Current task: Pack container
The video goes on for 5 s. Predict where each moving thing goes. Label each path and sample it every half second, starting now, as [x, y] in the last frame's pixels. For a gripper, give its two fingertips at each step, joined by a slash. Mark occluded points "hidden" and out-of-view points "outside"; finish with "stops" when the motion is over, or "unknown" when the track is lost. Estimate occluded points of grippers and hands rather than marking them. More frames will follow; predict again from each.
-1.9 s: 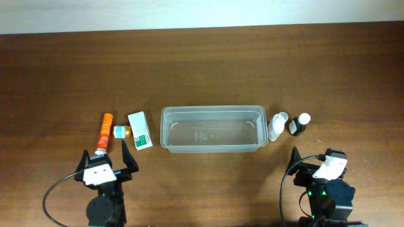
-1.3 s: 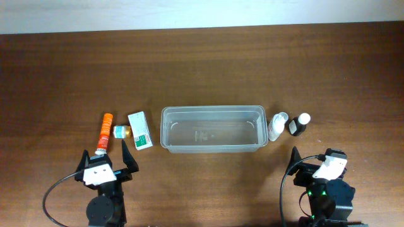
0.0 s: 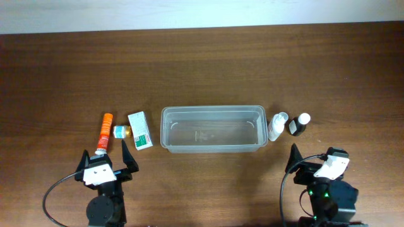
white bottle with clear cap: [277, 126] [277, 126] [277, 126] [277, 126] [272, 126] [265, 125] [257, 125] [254, 128] [254, 132] stops
robot's right gripper: [295, 144]/[326, 150] [306, 125]/[342, 132] [275, 111]/[298, 116] [273, 117]/[287, 119] [280, 117]/[285, 118] [288, 115]/[291, 115] [275, 103]/[278, 104] [253, 124]/[256, 124] [243, 122]/[260, 125] [286, 112]/[311, 122] [299, 113]/[320, 120]

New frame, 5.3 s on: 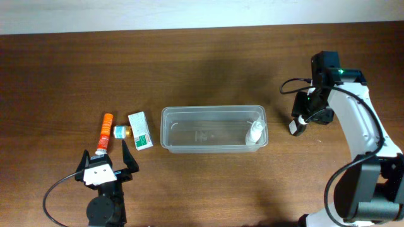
dark bottle with white cap: [299, 124] [299, 127] [300, 129] [298, 123] [277, 116] [243, 127] [240, 130] [238, 133] stops
robot's left gripper: [88, 151]/[122, 142] [88, 151]/[122, 142] [88, 151]/[122, 142] [88, 151]/[122, 142] [88, 151]/[122, 142] [88, 151]/[122, 142] [88, 151]/[122, 142] [88, 151]/[122, 142] [88, 151]/[122, 142] [91, 150]/[125, 142] [78, 153]/[116, 145]
robot's right gripper: [296, 115]/[312, 119] [297, 116]/[308, 119] [299, 118]/[304, 119] [303, 122]/[307, 123] [284, 110]/[288, 111] [241, 114]/[244, 114] [236, 120]/[239, 121] [231, 122]/[242, 124] [279, 103]/[308, 117] [348, 109]/[377, 139] [340, 108]/[370, 136]

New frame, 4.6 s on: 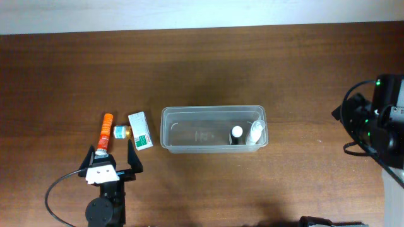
orange tube: [105, 134] [105, 134] [105, 134] [105, 134] [105, 134] [127, 121] [149, 109] [175, 100] [218, 110] [233, 118] [233, 121]
robot's left gripper: [93, 148]/[127, 142] [67, 149]/[107, 139] [72, 117]/[113, 116] [63, 138]/[96, 127] [82, 127]/[109, 128] [92, 130]/[108, 133] [92, 111]/[98, 112] [189, 101]/[193, 107] [226, 104]/[228, 110] [243, 110]/[243, 117] [236, 87]/[242, 117]
robot's right gripper: [346, 110]/[376, 140] [338, 108]/[368, 136] [325, 104]/[353, 128] stops

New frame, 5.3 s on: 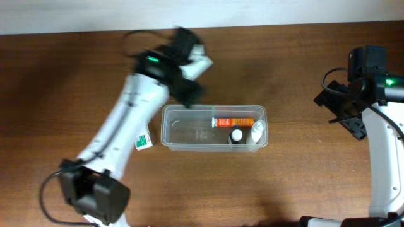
small jar with gold lid: hidden [122, 132] [122, 132] [122, 132] [122, 132] [121, 132] [132, 129] [158, 119] [184, 109] [190, 117] [190, 129]
robot's left gripper: [175, 77]/[198, 98] [96, 125]/[120, 118] [109, 128]/[131, 128] [116, 127]/[136, 130] [113, 130]/[134, 132] [106, 131]/[129, 131] [108, 132]/[129, 132] [109, 124]/[123, 124] [157, 105]/[171, 107] [203, 126]/[216, 129] [203, 134]/[215, 136]

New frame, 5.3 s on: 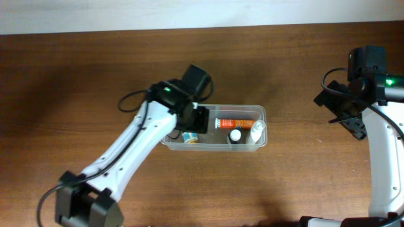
small jar with gold lid: [190, 137] [190, 137] [190, 139] hidden hidden [211, 129] stops
white and green box: hidden [139, 135] [139, 135] [139, 135] [139, 135] [139, 135] [139, 135] [138, 127] [137, 107] [156, 108] [181, 113]
robot's left gripper: [181, 125]/[203, 127] [175, 131]/[192, 136] [188, 140]/[203, 144] [212, 137]/[223, 138] [202, 132]/[216, 135] [144, 104]/[170, 107] [124, 124]/[149, 126] [133, 130]/[151, 132] [129, 115]/[140, 116] [193, 99]/[199, 110] [198, 92]/[202, 121]

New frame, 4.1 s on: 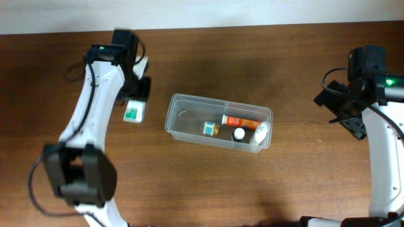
white and green box: [136, 103] [161, 109] [187, 114] [198, 116] stops
robot's left gripper: [135, 96]/[146, 98] [198, 104]/[202, 117] [195, 90]/[202, 118] [150, 89]/[183, 109] [69, 167]/[117, 188] [100, 139]/[138, 145] [108, 162]/[142, 165] [115, 165]/[147, 168] stops
robot's right gripper: [324, 104]/[352, 128] [324, 104]/[352, 128] [324, 104]/[352, 128] [324, 104]/[352, 128] [324, 104]/[352, 128] [324, 104]/[352, 128] [324, 104]/[352, 128] [324, 104]/[352, 128] [324, 104]/[352, 128] [332, 95]/[369, 114] [306, 144]/[342, 151]

